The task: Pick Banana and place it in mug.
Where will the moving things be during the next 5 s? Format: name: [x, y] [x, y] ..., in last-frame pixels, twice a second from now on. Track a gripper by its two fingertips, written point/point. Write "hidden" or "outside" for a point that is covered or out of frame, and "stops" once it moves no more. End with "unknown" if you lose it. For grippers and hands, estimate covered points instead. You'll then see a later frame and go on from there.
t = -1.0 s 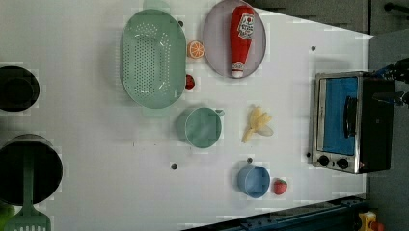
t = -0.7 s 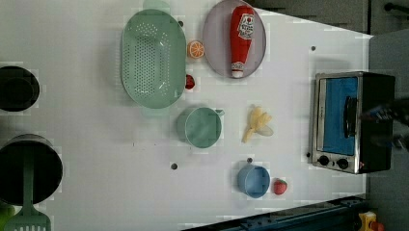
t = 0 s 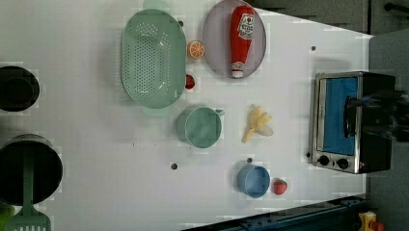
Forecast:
peeled yellow toy banana: [257, 123] [257, 123] [257, 126] [257, 131] [263, 128] [290, 117] [328, 113] [310, 127] [239, 151] [215, 137] [198, 129]
black two-finger gripper: [349, 103]/[363, 130] [288, 110]/[308, 120] [269, 116]/[287, 120] [254, 124]/[268, 126] [257, 122]/[265, 123] [284, 109]/[292, 112] [321, 103]/[329, 106] [301, 116]/[310, 119] [229, 140]/[238, 142] [218, 128]/[231, 133] [218, 122]/[239, 131]

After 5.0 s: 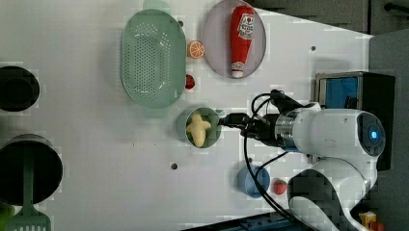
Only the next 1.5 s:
black two-finger gripper: [219, 122]/[240, 131] [213, 122]/[235, 130] [318, 89]/[339, 116] outside

